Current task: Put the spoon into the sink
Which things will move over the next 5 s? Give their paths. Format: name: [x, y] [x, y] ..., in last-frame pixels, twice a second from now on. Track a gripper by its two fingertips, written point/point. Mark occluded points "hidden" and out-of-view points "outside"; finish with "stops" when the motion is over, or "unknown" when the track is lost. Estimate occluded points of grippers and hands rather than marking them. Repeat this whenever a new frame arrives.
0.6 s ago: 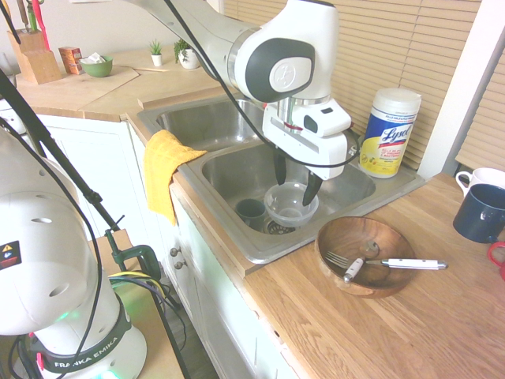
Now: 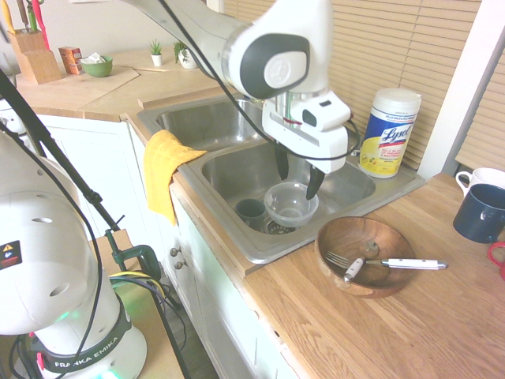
white-handled spoon: [361, 262] [361, 262] [361, 262] [361, 262] [361, 262] [359, 258] [356, 247] [352, 236] [342, 225] [320, 213] [298, 201]
gripper: [311, 196]/[286, 178] [332, 198]/[299, 176] [368, 253]/[325, 233] [382, 266]/[336, 249] [380, 274]/[339, 257] [371, 276]/[353, 268] [363, 275]/[362, 274] [364, 261]/[363, 260] [333, 229]/[332, 228] [298, 208]/[297, 208] [302, 210]/[301, 210]

